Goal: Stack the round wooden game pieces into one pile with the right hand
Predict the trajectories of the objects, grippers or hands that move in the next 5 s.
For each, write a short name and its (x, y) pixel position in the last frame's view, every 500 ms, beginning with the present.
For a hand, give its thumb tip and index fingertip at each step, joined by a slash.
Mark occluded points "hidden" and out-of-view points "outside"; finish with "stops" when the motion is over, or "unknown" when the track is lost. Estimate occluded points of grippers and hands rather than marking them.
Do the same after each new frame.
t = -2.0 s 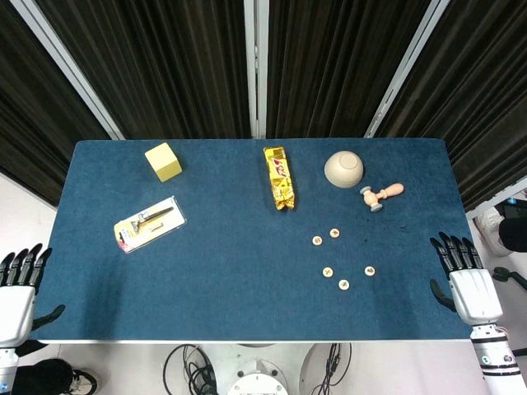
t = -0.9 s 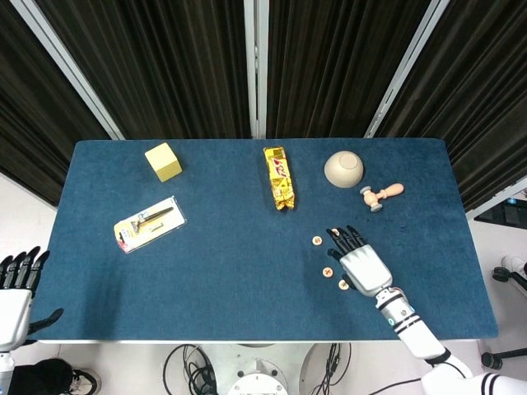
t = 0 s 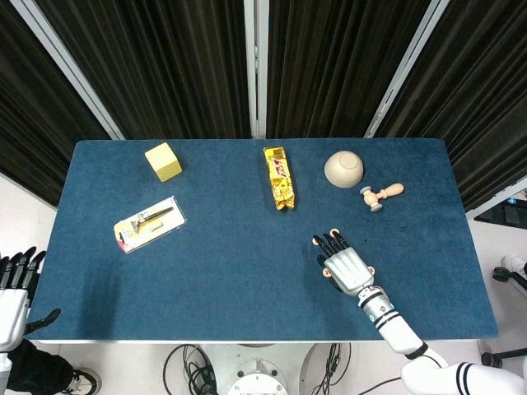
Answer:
round wooden game piece: (328, 272) (329, 272) (346, 281) stops
right robot hand: (329, 276)/(318, 258) (331, 277)/(321, 258) (348, 286)/(338, 267) (348, 289)/(337, 269) (347, 289)/(336, 269) (352, 287)/(339, 264) (374, 279)/(358, 246) (375, 278)/(366, 255) (371, 277)/(364, 260) (371, 278)/(366, 262) (366, 280)/(360, 263)

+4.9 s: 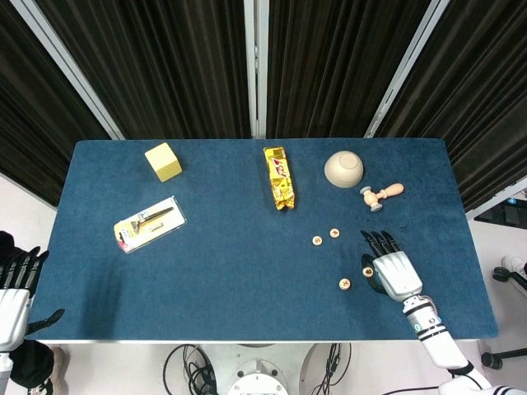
round wooden game piece: (368, 272) (355, 285) (350, 284) (347, 283) stops
right robot hand: (368, 277)/(363, 261) (357, 290)/(348, 272) (351, 289)/(343, 271) (348, 289)/(339, 270) (347, 287)/(337, 266) (351, 280)/(336, 251) (337, 262)/(323, 234) (322, 249)/(310, 223) (319, 247)/(310, 225) stops

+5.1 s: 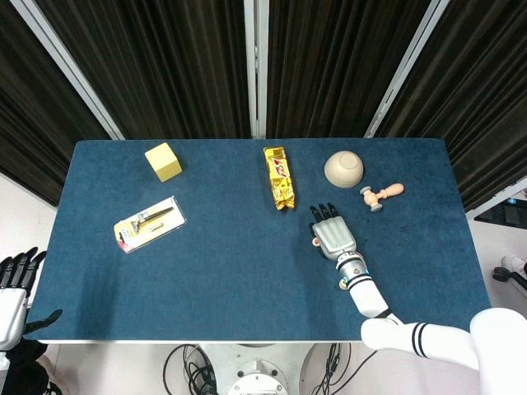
round wooden game piece: (317, 241) (319, 241) (337, 255) (345, 276) (349, 281) stops
right robot hand: (319, 247)/(310, 228) (322, 247)/(314, 228) (338, 261)/(330, 242) (348, 282)/(338, 263) (352, 287)/(343, 268) (349, 287)/(340, 268) (349, 288)/(340, 268) (348, 287)/(339, 268) (349, 287)/(338, 267) (357, 255)/(348, 233) (348, 240)/(340, 219)

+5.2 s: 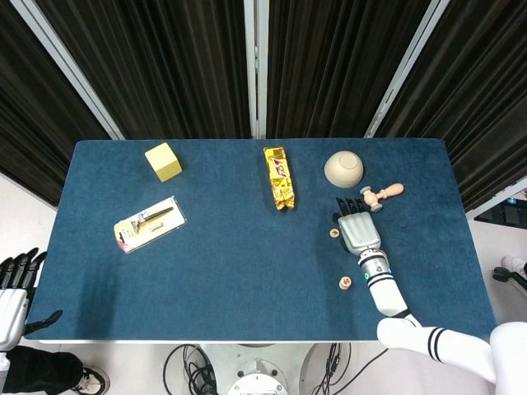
round wooden game piece: (334, 233) (334, 233) (335, 234) (338, 234) (343, 243) (347, 270) (347, 279) stops
right robot hand: (341, 238)/(333, 216) (337, 239)/(329, 220) (337, 239)/(331, 221) (339, 239)/(333, 221) (345, 249)/(338, 230) (351, 276)/(339, 256) (349, 285)/(337, 265) (350, 287)/(338, 266) (350, 287)/(338, 266) (351, 286)/(337, 264) (379, 281)/(369, 248)

